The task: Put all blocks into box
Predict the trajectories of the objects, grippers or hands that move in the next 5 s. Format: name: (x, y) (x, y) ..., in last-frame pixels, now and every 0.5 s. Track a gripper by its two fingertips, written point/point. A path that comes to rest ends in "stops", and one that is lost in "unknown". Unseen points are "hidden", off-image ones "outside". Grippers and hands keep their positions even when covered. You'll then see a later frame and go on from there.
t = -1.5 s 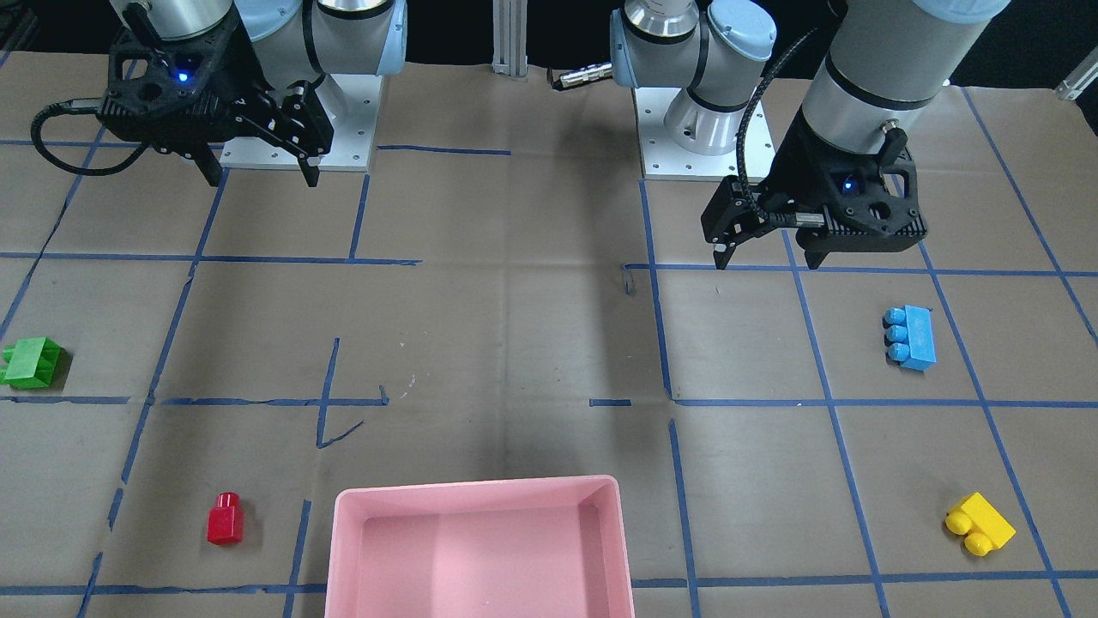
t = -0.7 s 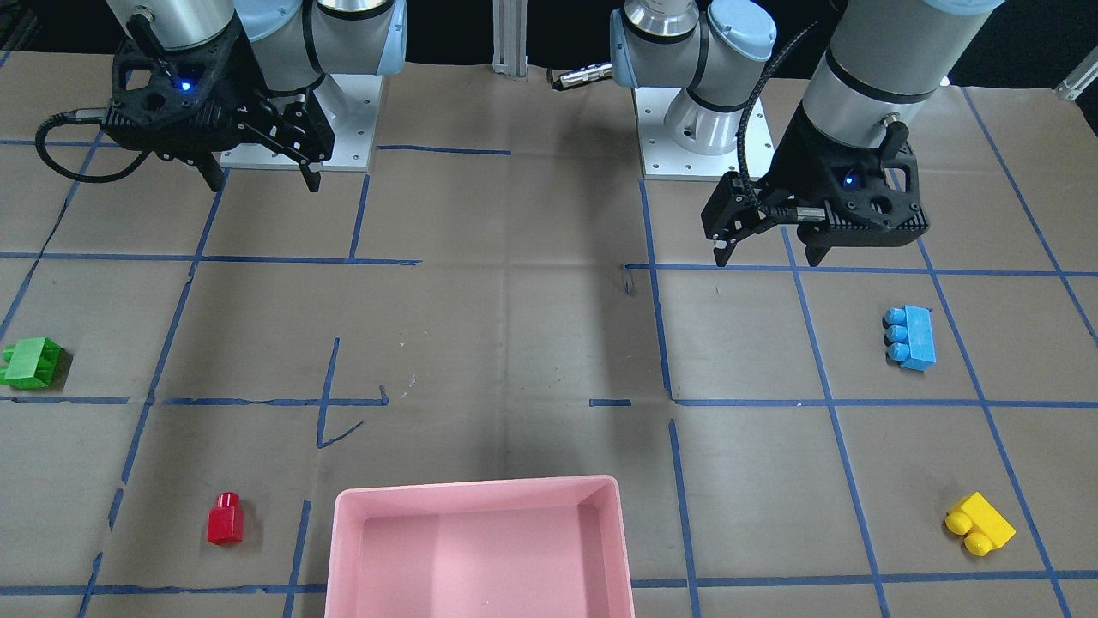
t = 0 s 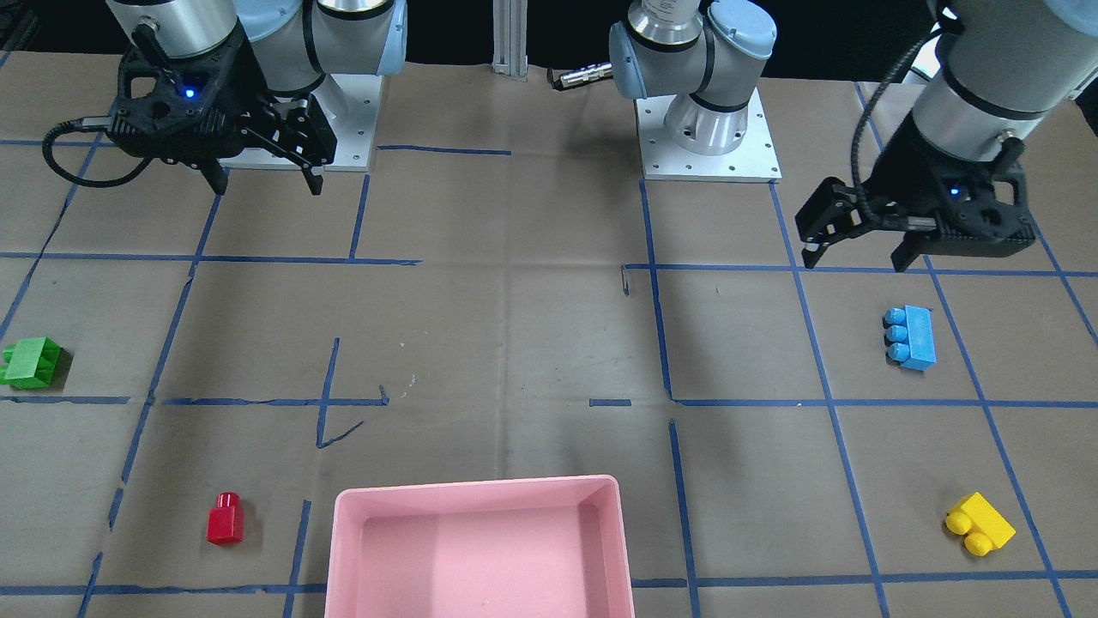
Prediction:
blue block: (909, 336) (909, 336) (909, 336) (909, 336) (909, 336) (909, 336) (909, 336) (909, 336) (909, 336) (929, 336) (960, 335)
robot's left gripper: (893, 267)/(813, 263) (1014, 249)/(937, 236) (1065, 222)/(996, 204) (1031, 253)/(968, 238) (989, 292)/(930, 282) (966, 334)/(911, 323) (948, 349)/(894, 336) (939, 354)/(887, 341) (934, 356)/(883, 342) (923, 355)/(889, 346) (938, 353)/(903, 345)
robot's right gripper: (315, 188)/(228, 188) (314, 194)/(229, 194) (261, 195)/(172, 203) (118, 183)/(27, 199) (50, 181)/outside (39, 242)/outside (18, 297)/outside (27, 334)/outside (37, 350)/outside (48, 360)/outside (53, 365)/outside

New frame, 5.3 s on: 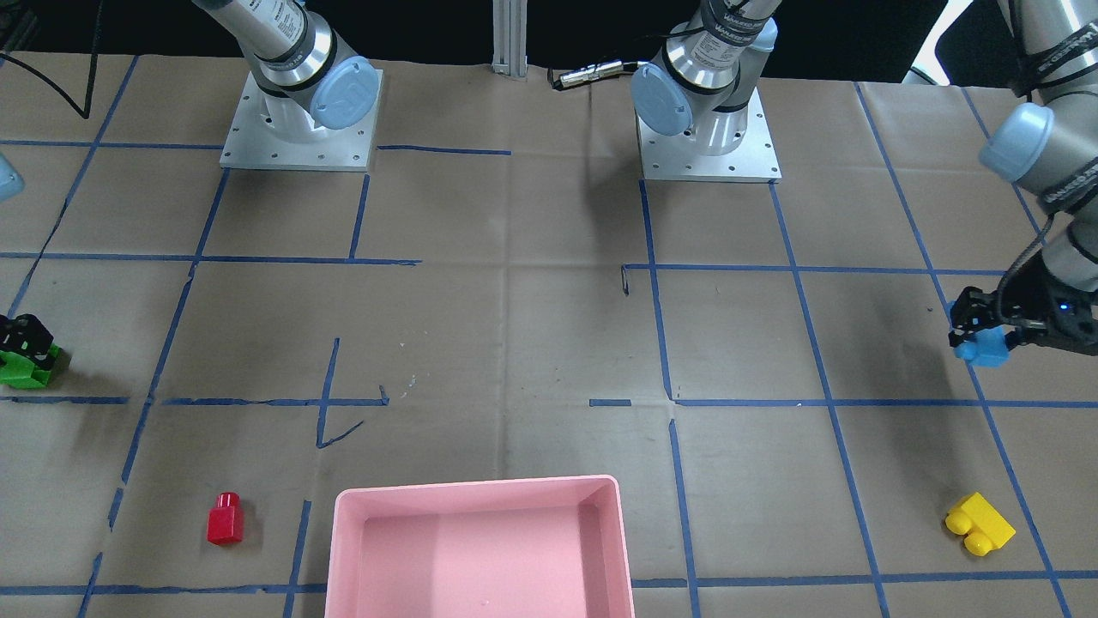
blue block: (980, 335) (1039, 331) (965, 393) (825, 488) (631, 554) (566, 570) (548, 578) (554, 581) stops
green block: (27, 364) (8, 358) hidden hidden (3, 350) (106, 398) (214, 452) (323, 509) (406, 554) (437, 572) (467, 590)
robot's left gripper: (993, 352)/(953, 343) (1073, 347)/(1025, 337) (1011, 406)/(961, 405) (858, 505)/(802, 514) (669, 571)/(613, 584) (587, 590)/(535, 603) (602, 586)/(524, 606) (711, 554)/(621, 573) (933, 502)/(843, 511) (1063, 484)/(980, 487) outside/(1047, 493)
robot's right gripper: (50, 366)/(4, 368) (32, 361)/outside outside outside (7, 353)/outside (149, 389)/(88, 403) (209, 431)/(145, 449) (317, 483)/(253, 502) (488, 558)/(427, 577) (546, 565)/(476, 591) (508, 540)/(419, 567)

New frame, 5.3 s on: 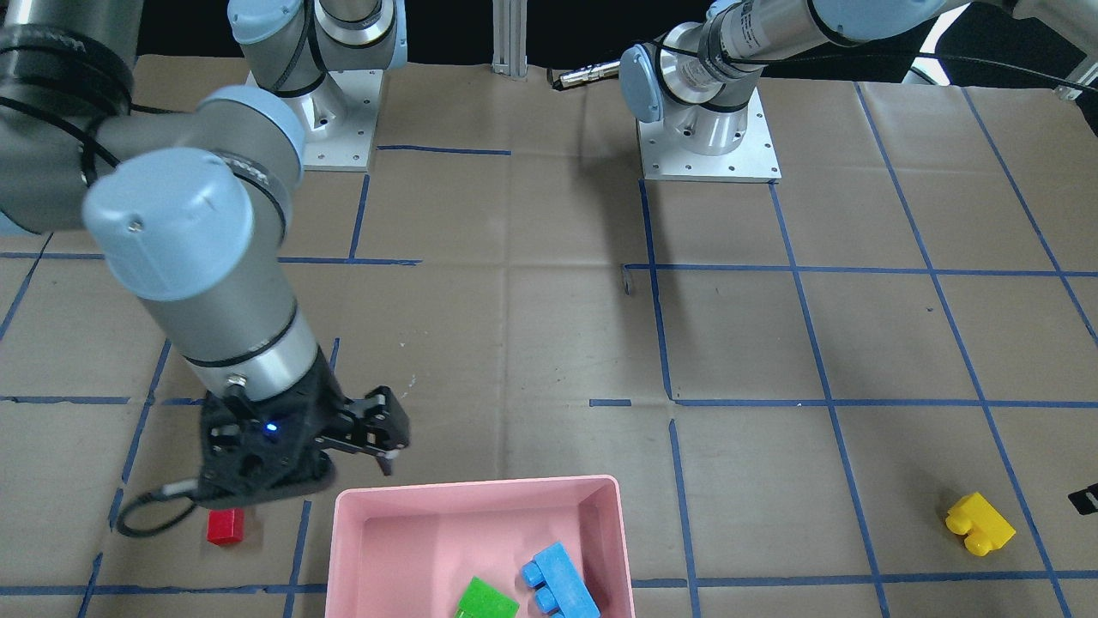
yellow block: (980, 524) (980, 524) (980, 524) (980, 524) (980, 524) (984, 524) (996, 524) (992, 539) (924, 560) (743, 576) (621, 596)
red block: (225, 518) (225, 518) (225, 518) (225, 518) (225, 518) (225, 518) (225, 518) (225, 518) (221, 514) (211, 502) (197, 478)
robot's left gripper: outside/(1075, 502) outside/(1079, 536) (1056, 502)/(1029, 548) (1015, 504)/(989, 549) (994, 501)/(967, 545) (982, 502)/(959, 539) (987, 509)/(970, 538) (1028, 529)/(1007, 559) (935, 548)/(893, 571) (743, 559)/(690, 569) (621, 579)/(565, 586)
robot's right gripper: (396, 475)/(303, 494) (214, 425)/(122, 425) (209, 474)/(124, 477) (246, 522)/(165, 529) (270, 538)/(194, 547) (276, 514)/(204, 521) (244, 519)/(191, 523) (248, 520)/(196, 524) (250, 526)/(213, 529) (236, 516)/(208, 518) (215, 479)/(184, 482)

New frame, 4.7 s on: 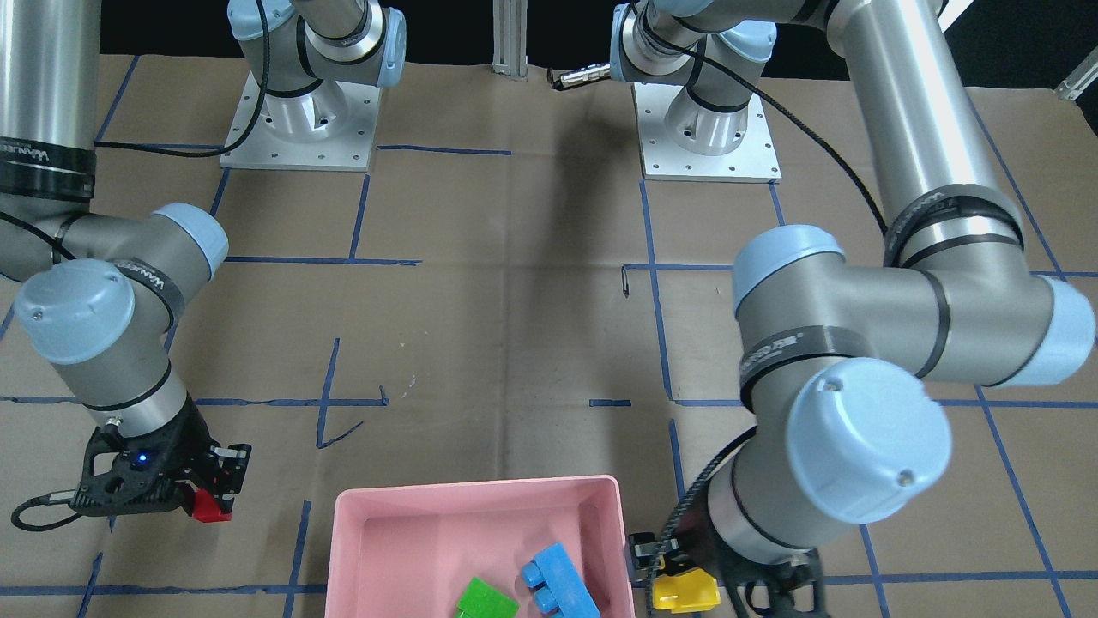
yellow block: (683, 582) (590, 603) hidden hidden hidden hidden hidden hidden hidden hidden hidden
red block: (208, 498) (192, 469) (274, 485) (355, 501) (406, 568) (424, 613) (393, 613) stops
robot's left gripper: (691, 565)/(637, 573) (610, 589)/(550, 596) (648, 596)/(561, 606) (767, 499)/(676, 508) (785, 354)/(697, 352) (775, 264)/(691, 261) (792, 261)/(708, 258) (802, 266)/(720, 263) (794, 265)/(713, 262) stops
robot's right gripper: (228, 504)/(199, 507) (209, 466)/(177, 470) (225, 444)/(191, 449) (366, 494)/(331, 502) (475, 581)/(440, 592) (506, 573)/(428, 596) (422, 523)/(329, 549) (299, 354)/(205, 371) (300, 195)/(212, 205) (331, 157)/(249, 166) (336, 165)/(255, 172)

